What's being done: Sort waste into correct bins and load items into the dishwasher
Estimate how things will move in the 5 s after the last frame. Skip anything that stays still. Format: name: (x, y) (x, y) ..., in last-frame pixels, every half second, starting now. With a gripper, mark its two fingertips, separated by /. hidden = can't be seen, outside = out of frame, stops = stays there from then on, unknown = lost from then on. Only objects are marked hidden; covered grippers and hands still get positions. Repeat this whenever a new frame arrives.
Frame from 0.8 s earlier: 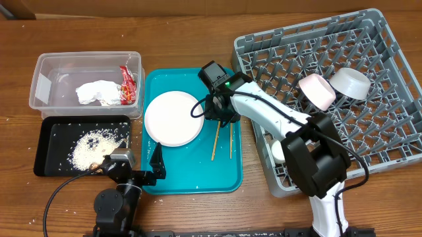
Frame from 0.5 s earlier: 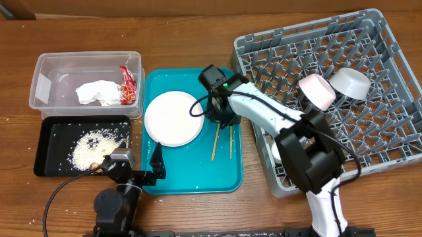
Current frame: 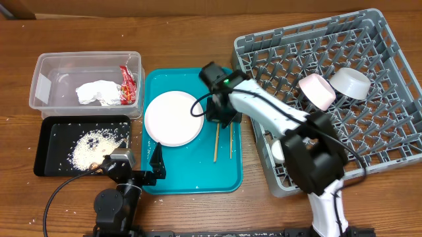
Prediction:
wooden chopstick: (231, 131) (231, 131) (231, 131) (231, 131) (237, 126) (237, 126) (255, 100) hidden hidden hidden hidden
pale pink plate: (174, 118) (174, 118) (174, 118) (174, 118) (171, 121) (170, 122) (170, 122) (170, 122) (170, 122) (175, 121) (202, 89)
robot's right gripper: (220, 117)/(220, 117) (257, 70)/(257, 70) (230, 97)/(245, 91) (220, 118)/(237, 111) (233, 120)/(237, 119) (235, 118)/(236, 118) (253, 80)/(254, 80) (248, 88)/(263, 83) (189, 99)/(208, 98) (206, 120)/(207, 121) (234, 87)/(234, 87)

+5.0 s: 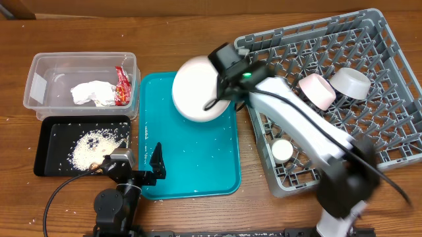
pale pink plate: (202, 89) (265, 54) (282, 55) (283, 63) stops
robot's right gripper: (234, 87)/(234, 87) (309, 54)/(309, 54) (311, 52)/(311, 52) (304, 54)/(316, 53) (243, 73)/(260, 68) (175, 117)/(210, 97) (250, 85)/(291, 74) (285, 87)/(323, 80) (293, 135)/(326, 131) stops

